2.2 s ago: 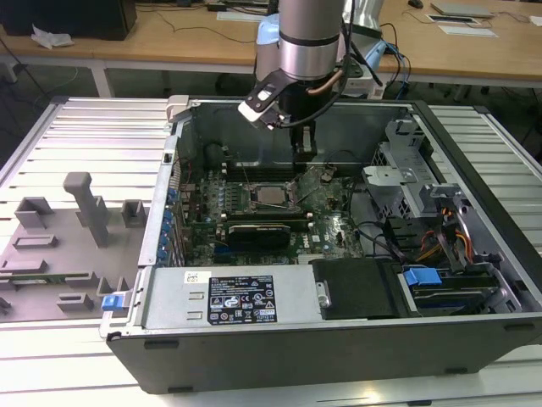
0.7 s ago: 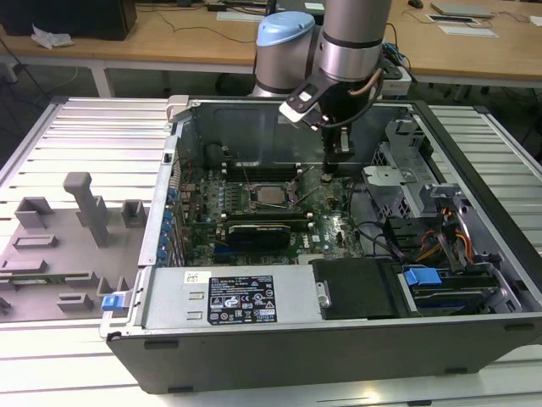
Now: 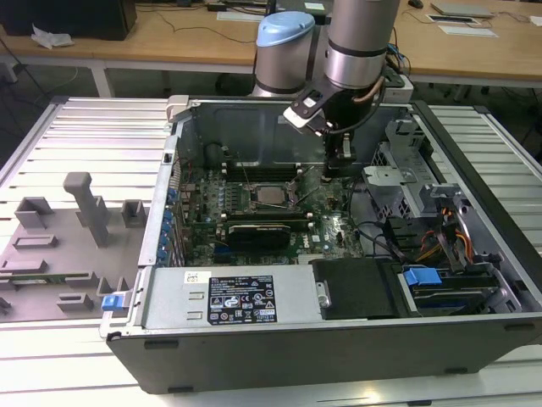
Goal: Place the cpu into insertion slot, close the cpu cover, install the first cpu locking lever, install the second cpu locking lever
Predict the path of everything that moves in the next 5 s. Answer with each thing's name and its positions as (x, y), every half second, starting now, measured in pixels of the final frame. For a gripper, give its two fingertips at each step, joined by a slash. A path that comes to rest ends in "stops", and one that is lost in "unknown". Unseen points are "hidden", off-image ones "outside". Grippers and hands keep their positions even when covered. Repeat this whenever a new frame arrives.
metal cpu locking lever: (307, 195) (304, 191) (298, 188) (292, 187) (289, 187) (287, 188) (285, 188) (285, 188) (284, 189) stops
gripper: (330, 176)/(330, 175) (317, 176)/(317, 176) (313, 176)/(313, 176) (301, 176)/(301, 176) (296, 176)/(296, 176) (292, 177)/(292, 176) (291, 179)/(291, 178) (289, 180)/(289, 180) (288, 182)/(288, 182) (287, 183)/(287, 182) (281, 184)/(281, 184)

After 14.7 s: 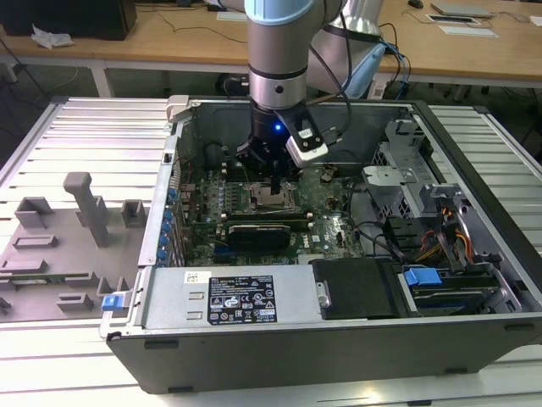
gripper: (276, 191)/(276, 191) (271, 192)/(270, 192) (266, 193)/(266, 193) (264, 194)/(263, 194) (261, 196)/(260, 196) stops

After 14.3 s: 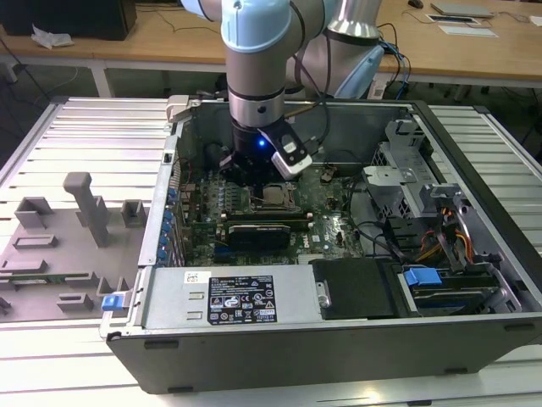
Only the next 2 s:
gripper: (259, 197)/(259, 197) (260, 195)/(259, 195) (268, 195)/(267, 195) stops

